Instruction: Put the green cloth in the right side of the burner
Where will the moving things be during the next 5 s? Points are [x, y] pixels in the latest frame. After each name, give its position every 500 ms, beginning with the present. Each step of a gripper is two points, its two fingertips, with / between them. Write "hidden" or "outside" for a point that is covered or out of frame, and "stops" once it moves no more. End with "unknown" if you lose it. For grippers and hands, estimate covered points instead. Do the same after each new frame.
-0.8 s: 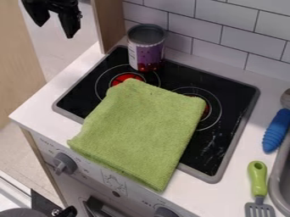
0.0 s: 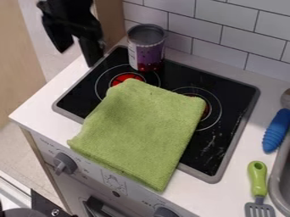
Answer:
green cloth: [140, 131] [140, 131] [140, 131] [140, 131] [142, 130] [152, 126] [166, 121] [190, 113] [209, 106] [216, 101] [213, 100]
black robot gripper: [62, 52]/[91, 66] [97, 93]/[113, 101] [132, 134]/[135, 135] [127, 136]/[130, 138] [132, 136]/[136, 137] [145, 129]/[148, 131] [162, 123]/[165, 124] [184, 116]/[188, 117] [203, 108]/[207, 110] [212, 100]/[216, 101] [208, 88]/[212, 89]

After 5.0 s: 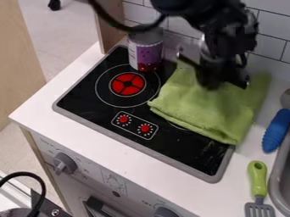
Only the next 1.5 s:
green cloth: [213, 100] [206, 94] [207, 97] [208, 99]
black robot gripper: [208, 88]/[212, 89] [191, 68]/[221, 79] [175, 60]/[213, 73] [148, 64]/[184, 81]

